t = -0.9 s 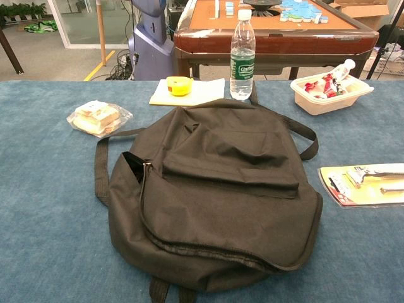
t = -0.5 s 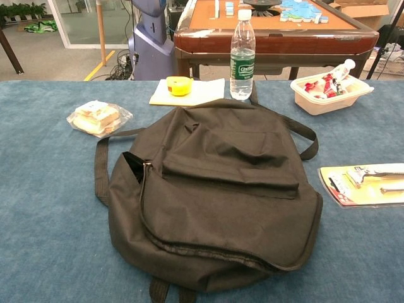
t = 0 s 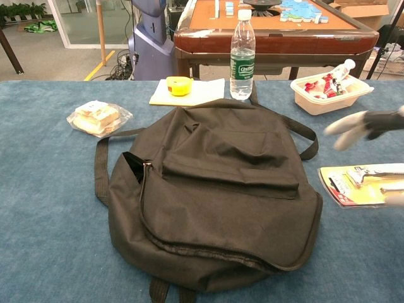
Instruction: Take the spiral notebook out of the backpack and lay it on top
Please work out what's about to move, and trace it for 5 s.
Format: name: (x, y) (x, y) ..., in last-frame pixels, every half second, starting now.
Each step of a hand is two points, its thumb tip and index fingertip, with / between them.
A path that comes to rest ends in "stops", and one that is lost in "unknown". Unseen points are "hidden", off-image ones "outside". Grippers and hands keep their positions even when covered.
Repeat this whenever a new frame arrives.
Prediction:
black backpack: (212, 196) (212, 196) (211, 195) (211, 194) (211, 186) (211, 178) (211, 177) (211, 184) (212, 188) stops
left robot hand: outside outside outside outside (59, 119)/(71, 105) (148, 177)/(158, 166) (167, 203)/(180, 191) (172, 219)/(206, 186) (178, 229)/(225, 183) (183, 224)/(228, 179) (188, 217)/(232, 174)
right robot hand: (385, 199)/(326, 132) (275, 242)/(217, 188) (250, 211)/(224, 191) (252, 149)/(246, 134) (254, 111)/(251, 103) (255, 95)/(252, 87) (255, 96)/(254, 88) (259, 108)/(258, 98) (260, 117)/(258, 106) (257, 120)/(255, 110) (255, 121)/(254, 110)

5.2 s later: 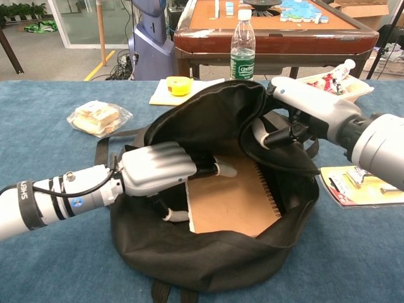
black backpack: (213, 189) (218, 186) (219, 183) (219, 180) (220, 175) (221, 175) (219, 184) (218, 193) stops
brown spiral notebook: (229, 191) (235, 189) (234, 185) (229, 182) (221, 168) (204, 116) (151, 56) (110, 41) (134, 78) (149, 126) (146, 160)
left robot hand: (191, 216)/(235, 174) (200, 212)/(239, 173) (201, 200)/(231, 177) (202, 181)/(223, 177) (197, 149)/(219, 142) (167, 82)/(189, 71) (105, 20)/(130, 13) (76, 10)/(100, 5) (123, 51)/(143, 41) (135, 97)/(153, 79) (93, 112)/(114, 69)
right robot hand: (255, 121)/(254, 110) (258, 117)/(256, 107) (260, 113)/(258, 104) (265, 104)/(264, 95) (278, 95)/(276, 86) (287, 95)/(283, 86) (282, 137)/(262, 107) (299, 165)/(257, 93) (350, 115)/(313, 27) (384, 101)/(357, 15) (403, 104)/(390, 26)

